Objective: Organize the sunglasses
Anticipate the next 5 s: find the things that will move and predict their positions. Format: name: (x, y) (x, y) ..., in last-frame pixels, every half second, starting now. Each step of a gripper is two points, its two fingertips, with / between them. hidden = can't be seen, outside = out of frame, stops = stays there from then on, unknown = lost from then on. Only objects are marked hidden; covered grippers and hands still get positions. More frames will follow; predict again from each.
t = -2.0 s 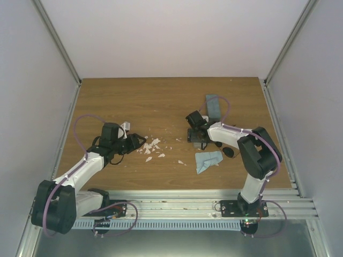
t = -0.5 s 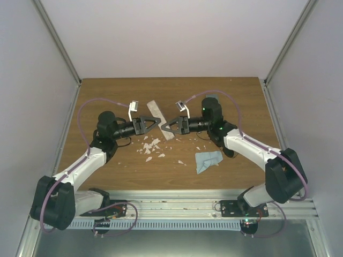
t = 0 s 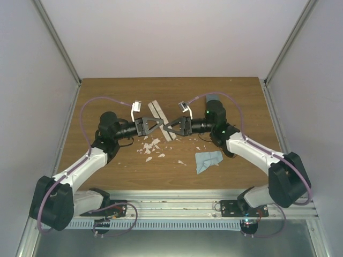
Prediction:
grey glasses case with green lining: (162, 120) (167, 119) (165, 124) (161, 140) (162, 145) (162, 146) (161, 146) (161, 141) (159, 135) (158, 131) (158, 131)
robot's left gripper: (160, 121)/(162, 121) (158, 121)/(162, 122) (151, 128)/(158, 126) (141, 136)/(148, 134) (147, 144)/(153, 142) (145, 141)/(152, 139) (131, 135)/(139, 132) (127, 133)/(136, 130) (127, 134)/(136, 131) (129, 136)/(138, 132) (134, 138)/(143, 135)
robot's right gripper: (164, 128)/(166, 129) (171, 123)/(173, 126) (170, 121)/(175, 123) (161, 139)/(167, 141) (164, 146)/(170, 148) (169, 142)/(178, 141) (150, 157)/(158, 152) (157, 165)/(163, 163) (157, 151)/(169, 147) (160, 146)/(172, 143) (193, 160)/(203, 159)

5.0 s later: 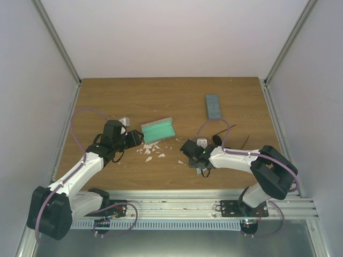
light blue cleaning cloth: (207, 161) (204, 160) (185, 163) (171, 163) (171, 162) (171, 163) (173, 163) (175, 162) (176, 161) (177, 161) (179, 162)
robot's left gripper: (135, 138)/(143, 135) (136, 139)/(144, 136) (141, 143)/(149, 140) (148, 150)/(155, 148) (160, 158)/(164, 157) (161, 159)/(163, 159) (161, 159)/(163, 158) (161, 158)/(164, 157) (162, 157)/(164, 156) (165, 151)/(168, 150) (170, 157)/(174, 156)
robot's right gripper: (194, 160)/(204, 160) (198, 156)/(201, 157) (176, 155)/(176, 155) (161, 156)/(169, 154) (170, 157)/(177, 155) (171, 156)/(176, 155) (186, 160)/(187, 159) (184, 160)/(192, 158) (182, 159)/(188, 158) (188, 164)/(193, 164) (186, 165)/(194, 165)

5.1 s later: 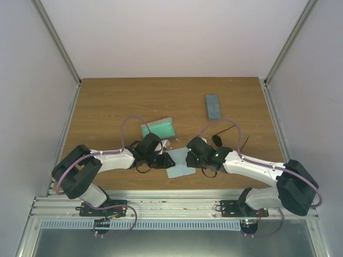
robot's left gripper: (172, 165)/(175, 165) (167, 178)/(170, 178) (171, 171)/(173, 171) (168, 174)/(170, 174) (162, 167)/(170, 166) (157, 155)/(164, 153) (162, 155)/(167, 154) (163, 154)/(166, 153) (165, 154)/(165, 154) stops
robot's right gripper: (187, 160)/(195, 160) (187, 155)/(195, 156) (185, 154)/(193, 154) (186, 152)/(194, 153) (184, 152)/(193, 151) (184, 153)/(189, 152) (183, 154)/(185, 153) (184, 153)/(184, 153) (185, 151)/(185, 151) (182, 153)/(189, 151) (184, 153)/(185, 153)

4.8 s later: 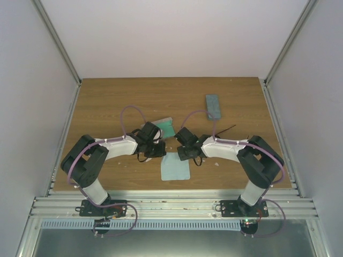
light blue cleaning cloth: (175, 166) (176, 165) (176, 168) (176, 170) (176, 171) stops
robot's left gripper: (165, 154)/(166, 154) (166, 153)/(166, 153) (165, 158)/(165, 158) (165, 164)/(165, 164) (165, 167)/(166, 167) (165, 169)/(165, 169) (165, 170)/(165, 170) (163, 176)/(168, 176) stops
robot's right gripper: (183, 153)/(186, 153) (185, 152)/(185, 152) (186, 157)/(186, 157) (186, 161)/(186, 161) (187, 162)/(187, 162) (187, 165)/(187, 165) (187, 167)/(187, 167) (184, 174)/(189, 172) (183, 169)/(188, 168) (173, 166)/(176, 165) (180, 166)/(184, 165)

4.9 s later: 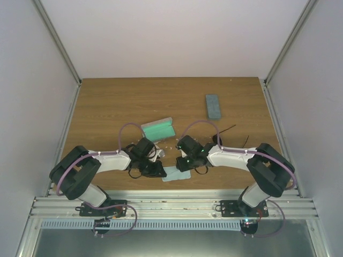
light blue cleaning cloth: (176, 173) (175, 173) (174, 173) (174, 172) (173, 172) (173, 172) (173, 172) (171, 167) (168, 156) (163, 143) (156, 133)
robot's left gripper: (164, 176)/(166, 176) (166, 173)/(167, 173) (165, 169)/(166, 169) (162, 169)/(165, 168) (153, 177)/(160, 175) (157, 176)/(162, 175) (160, 175)/(163, 174) (163, 174)/(163, 174) (162, 168)/(162, 168) (154, 143)/(154, 143) (148, 135)/(148, 135)
robot's right gripper: (178, 167)/(182, 166) (186, 162)/(192, 161) (182, 169)/(186, 168) (190, 171)/(196, 169) (184, 173)/(191, 171) (184, 171)/(185, 171) (183, 171)/(183, 171) (183, 171)/(183, 171) (182, 163)/(182, 163) (173, 137)/(173, 137) (166, 128)/(166, 128)

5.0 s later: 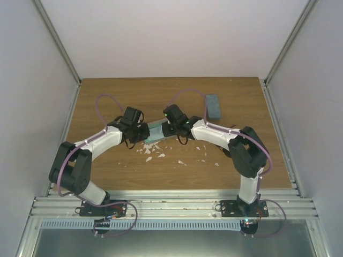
robot's left gripper: (148, 135)/(148, 135) (149, 136)/(149, 136) (149, 137)/(149, 137) (147, 135)/(150, 134) (148, 133)/(149, 133) (151, 137)/(152, 137) (150, 136)/(151, 136) (148, 137)/(152, 135) (144, 129)/(151, 126) (146, 137)/(153, 135) (146, 137)/(153, 135)
robot's right gripper: (166, 128)/(166, 128) (167, 130)/(167, 130) (167, 130)/(167, 130) (166, 132)/(171, 131) (164, 130)/(167, 129) (161, 132)/(163, 132) (165, 129)/(167, 128) (171, 125)/(179, 125) (219, 127)/(231, 131) (237, 146)/(245, 152) (236, 151)/(240, 154)

